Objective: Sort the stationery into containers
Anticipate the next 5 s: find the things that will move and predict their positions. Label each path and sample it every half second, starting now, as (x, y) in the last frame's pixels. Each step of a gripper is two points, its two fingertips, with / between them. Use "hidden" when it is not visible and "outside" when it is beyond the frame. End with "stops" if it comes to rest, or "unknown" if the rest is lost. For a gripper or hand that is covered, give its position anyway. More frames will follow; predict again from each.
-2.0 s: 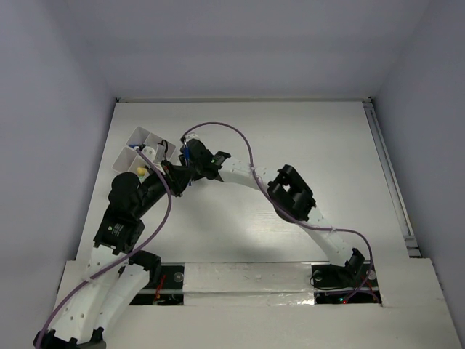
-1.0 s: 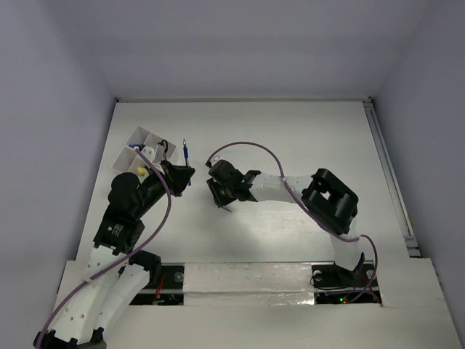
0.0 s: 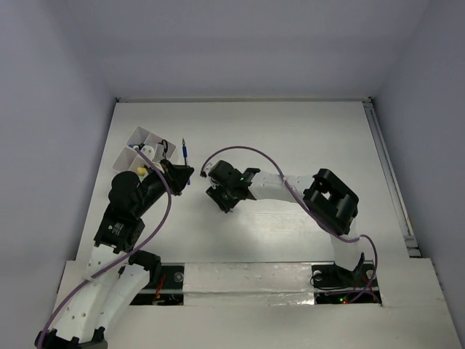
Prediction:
blue pen: (186, 161) (186, 161) (188, 162) (194, 163) (198, 164) (198, 164) (198, 165) (199, 170) (201, 178) (204, 183) (198, 189)
blue pen cap: (227, 209) (227, 211) (230, 200) (220, 153) (204, 136) (196, 138) (197, 143) (199, 149) (201, 158) (204, 163) (194, 170)
robot's left gripper: (191, 167)/(192, 167) (191, 167)/(192, 167) (192, 167)/(193, 167) (200, 169)/(201, 170) (203, 170)/(204, 171) (203, 170)/(204, 170) (202, 169)/(203, 170) (203, 174)/(204, 175) (205, 184)/(206, 185) (208, 189)/(209, 190) (203, 177)/(206, 180)
robot's right gripper: (222, 210)/(228, 204) (225, 207)/(225, 207) (231, 204)/(231, 204) (220, 134)/(221, 134) (204, 126)/(204, 126) (196, 132)/(196, 132) (196, 136)/(196, 136) (199, 146)/(199, 146) (202, 157)/(202, 157) (204, 164)/(205, 164) (194, 163)/(194, 163)

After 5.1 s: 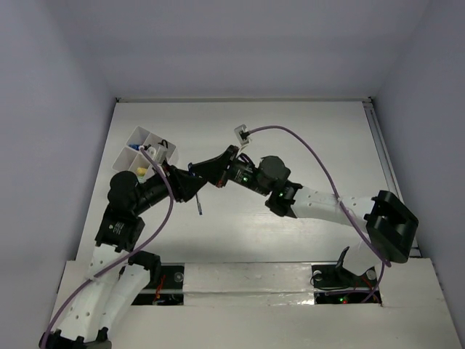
blue pen: (196, 190) (191, 160) (166, 153) (152, 155) (155, 167) (158, 170) hidden hidden hidden hidden hidden
blue pen cap: (191, 171) (188, 142) (164, 136) (150, 140) (153, 152) (158, 159) hidden hidden hidden hidden hidden
red pen: hidden (226, 176) (226, 176) hidden hidden hidden (226, 176) (226, 176) (225, 177) (224, 179) (217, 187)
robot's left gripper: (199, 174)/(206, 178) (178, 174)/(200, 182) (156, 160)/(183, 166) (154, 160)/(181, 164) (154, 159)/(182, 164) (155, 159)/(182, 164) (170, 160)/(195, 165) stops
robot's right gripper: (192, 163)/(192, 163) (189, 138)/(189, 138) (164, 129)/(165, 129) (149, 134)/(149, 134) (155, 149)/(155, 149) (156, 153)/(165, 148) (219, 155)/(225, 151) (234, 174)/(240, 166) (235, 179)/(240, 173) (231, 183)/(232, 181) (224, 200)/(224, 199)

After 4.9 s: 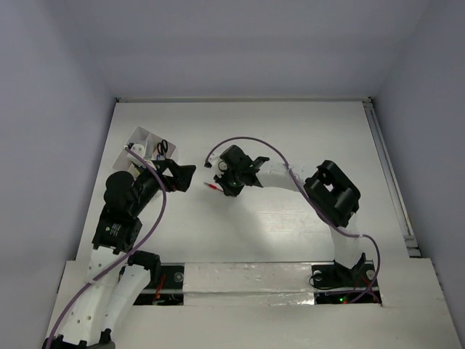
red pen: (219, 190) (208, 178) (195, 160) (190, 165) (188, 167) (186, 168) (187, 170) stops
robot's left gripper: (170, 160)/(194, 165) (174, 160)/(197, 165) (182, 162)/(198, 165) (188, 163)/(194, 164) (192, 164)/(194, 164) (189, 165)/(190, 165) (191, 167)/(193, 168) stops
robot's right gripper: (225, 195)/(226, 194) (211, 186)/(211, 185) (199, 169)/(199, 169) (192, 175)/(192, 175) (190, 176)/(191, 174) (209, 176)/(217, 173) (210, 180)/(224, 179) (213, 169)/(226, 169) (217, 165)/(225, 164) (218, 167)/(225, 165) (220, 167)/(222, 166)

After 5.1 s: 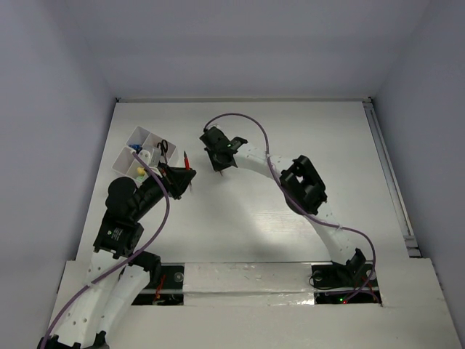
red pen cap: (220, 170) (226, 170) (213, 145) (194, 146) (189, 147) (187, 148) (187, 148) (188, 147) stops
robot's right gripper: (221, 168)/(223, 167) (223, 164)/(225, 163) (213, 131)/(214, 130) (191, 138)/(191, 138) (186, 139)/(187, 139) (186, 140)/(186, 139) (186, 140)/(186, 139) (186, 139)/(186, 138) stops

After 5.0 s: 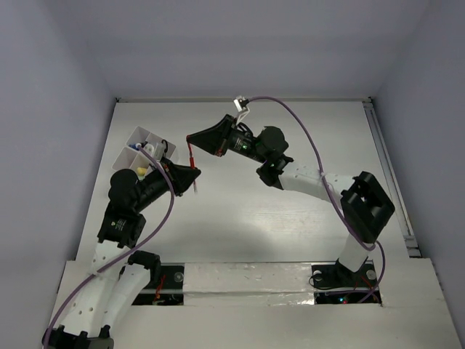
red pen: (193, 171) (193, 172) (193, 171) (198, 176) (197, 168) (194, 158) (201, 182) (197, 183) (168, 155) (150, 153) hidden
red pen cap: (189, 145) (188, 147) (189, 151) (196, 154) (195, 146) (191, 136) (203, 162) (197, 164) (158, 138) (142, 141) hidden
robot's left gripper: (198, 168)/(199, 169) (198, 168)/(199, 169) (197, 166)/(198, 167) (203, 170)/(204, 171) (207, 175)/(208, 175) (199, 152)/(200, 152) (209, 183)/(210, 184) (206, 180)/(206, 181) (167, 149)/(168, 149) (150, 151)/(151, 151) (146, 157)/(147, 157)
robot's right gripper: (188, 136)/(188, 136) (186, 138)/(187, 137) (186, 144)/(186, 143) (195, 150)/(196, 149) (203, 157)/(203, 156) (203, 197)/(204, 196) (216, 184)/(218, 167) (207, 178)/(208, 163) (214, 172)/(219, 158) (236, 184)/(241, 170) (251, 188)/(255, 171)

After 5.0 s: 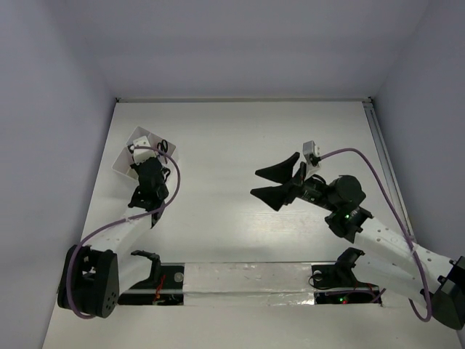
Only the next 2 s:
robot's left gripper: (146, 157)/(147, 157) (146, 165)/(147, 164) (134, 169)/(159, 158) (128, 137)/(158, 125) (135, 139)/(166, 139)
robot's right gripper: (251, 188)/(255, 171) (252, 188)/(257, 172) (251, 188)/(257, 172) (255, 181)/(266, 164) (307, 152)/(328, 146)

